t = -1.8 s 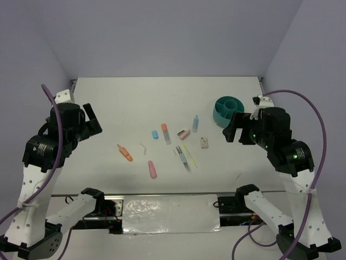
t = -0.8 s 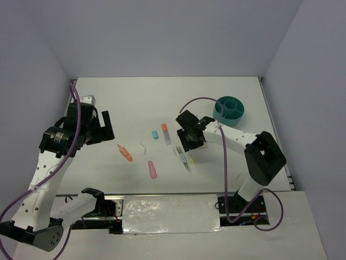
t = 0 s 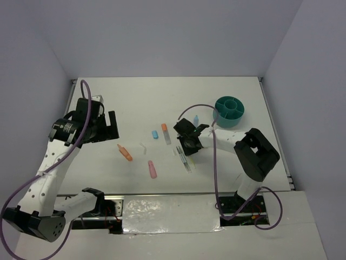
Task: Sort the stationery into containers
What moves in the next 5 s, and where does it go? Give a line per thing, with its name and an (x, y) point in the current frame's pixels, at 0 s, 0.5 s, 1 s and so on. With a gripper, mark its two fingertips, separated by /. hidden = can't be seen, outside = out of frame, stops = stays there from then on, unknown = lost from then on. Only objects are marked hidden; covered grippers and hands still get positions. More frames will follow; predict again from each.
thin yellow pen: (190, 155) (199, 142) (207, 147) (211, 150) (210, 148) (199, 146) (183, 144) (183, 141) (184, 138) stops
clear cap of yellow pen: (145, 151) (145, 151) (145, 151) (145, 151) (147, 153) (163, 138) (185, 108) (185, 109) (182, 112) stops
robot's left gripper: (97, 138)/(117, 135) (120, 138)/(138, 137) (139, 150)/(148, 149) (141, 151)/(147, 151) (145, 150)/(146, 150) (166, 138)/(168, 137) (185, 104)/(186, 104) (184, 107)/(185, 106) (181, 110)/(181, 110) stops
robot's right gripper: (189, 154)/(189, 154) (199, 139)/(199, 139) (210, 146)/(210, 146) (211, 147)/(211, 147) (210, 146)/(210, 146) (200, 143)/(200, 143) (181, 143)/(181, 143) (183, 140)/(183, 140) (184, 138)/(184, 138) stops

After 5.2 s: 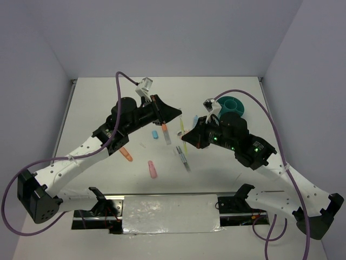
thin yellow pen: (184, 135) (184, 135) (184, 135) (184, 135) (184, 133) (182, 129) (177, 124) (176, 118) (173, 115) (190, 104) (225, 89)
clear cap of yellow pen: (181, 113) (182, 113) (182, 113) (182, 113) (182, 113) (179, 110) (175, 104) (172, 100) (170, 98) (193, 89) (231, 75)
robot's left gripper: (180, 111)/(181, 111) (181, 111)/(182, 111) (181, 112)/(182, 112) (181, 112)/(182, 112) (181, 111)/(182, 111) (180, 109)/(180, 109) (175, 104)/(176, 104) (173, 100)/(174, 100) (170, 100)/(170, 100) (166, 91)/(184, 93) (138, 107)/(157, 105)
robot's right gripper: (183, 137)/(183, 137) (183, 137)/(183, 137) (183, 136)/(183, 136) (184, 137)/(184, 137) (184, 135)/(184, 135) (182, 128)/(182, 128) (177, 121)/(177, 121) (176, 114)/(176, 114) (172, 115)/(172, 115) (176, 114)/(176, 114) (230, 86)/(230, 86)

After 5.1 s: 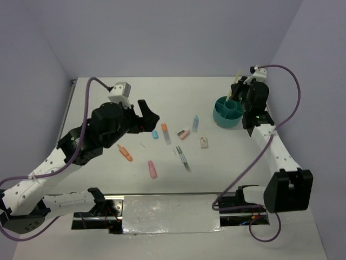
thin yellow pen: (233, 86) (234, 91) (235, 90) hidden (233, 103) stops
clear cap of yellow pen: (239, 72) (239, 79) (240, 79) hidden hidden (237, 96) stops
thin green pen: (184, 159) (184, 159) (184, 159) (184, 159) (184, 159) (184, 159) (184, 159) (184, 159) (186, 159) (188, 156) (193, 147)
robot's left gripper: (139, 116)/(158, 115) (142, 133)/(159, 137) (145, 137)/(162, 141) (146, 137)/(162, 141) (130, 137)/(149, 134) (122, 142)/(140, 138) (123, 147)/(142, 143) (125, 146)/(143, 143) (127, 147)/(145, 144) (130, 147)/(148, 145) (137, 144)/(153, 141)
robot's right gripper: (233, 85)/(233, 85) (236, 87)/(236, 87) (234, 94)/(235, 94) (230, 97)/(241, 100) (198, 98)/(215, 98) (183, 159)/(188, 157) (185, 161)/(188, 159) (183, 159)/(187, 158) (185, 159)/(188, 157) (186, 156)/(186, 156) (191, 140)/(191, 140)

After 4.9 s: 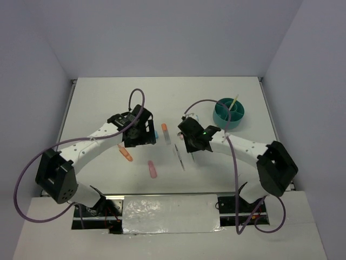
thin green pen: (191, 149) (198, 143) (204, 147) (207, 150) (207, 151) (207, 151) (206, 151) (195, 152) (177, 154) (177, 150) (179, 148)
clear cap of green pen: (175, 152) (175, 152) (175, 152) (175, 152) (175, 152) (175, 152) (174, 152) (169, 152) (174, 124) (174, 127) (173, 127)
robot's left gripper: (135, 145)/(153, 143) (143, 144)/(157, 142) (162, 146)/(172, 145) (166, 150)/(174, 148) (170, 149)/(176, 148) (170, 150)/(175, 148) (170, 152)/(175, 151) (169, 152)/(169, 152) (173, 123)/(173, 123) stops
robot's right gripper: (191, 148)/(191, 148) (198, 140)/(198, 140) (205, 145)/(205, 145) (207, 147)/(207, 147) (207, 148)/(207, 148) (206, 148)/(206, 148) (206, 149)/(206, 149) (196, 151)/(196, 151) (177, 154)/(177, 154) (177, 150)/(177, 150) (179, 149)/(179, 149)

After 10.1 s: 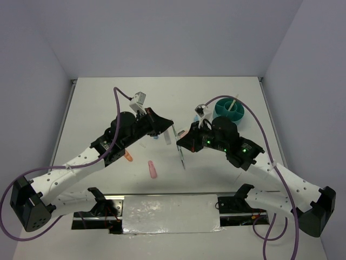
thin green pen: (177, 142) (176, 139) (175, 134) (173, 130) (174, 118) (179, 94) (183, 108) (180, 129) stops
clear cap of green pen: (172, 123) (172, 122) (171, 118) (169, 114) (174, 103) (184, 80) (185, 93) (179, 113) (179, 112) stops
robot's left gripper: (172, 121)/(172, 121) (173, 123)/(173, 123) (171, 118)/(171, 118) (170, 115)/(170, 115) (179, 146)/(179, 146) (174, 142)/(174, 142) (154, 103)/(164, 103) (179, 103)/(183, 106) (181, 107)/(183, 110) stops
robot's right gripper: (178, 142)/(178, 142) (178, 138)/(178, 138) (175, 132)/(175, 132) (173, 127)/(173, 127) (174, 101)/(174, 101) (181, 94)/(181, 94) (182, 112)/(182, 112) (180, 129)/(180, 129) (180, 127)/(180, 127) (179, 127)/(179, 127) (175, 127)/(179, 124)

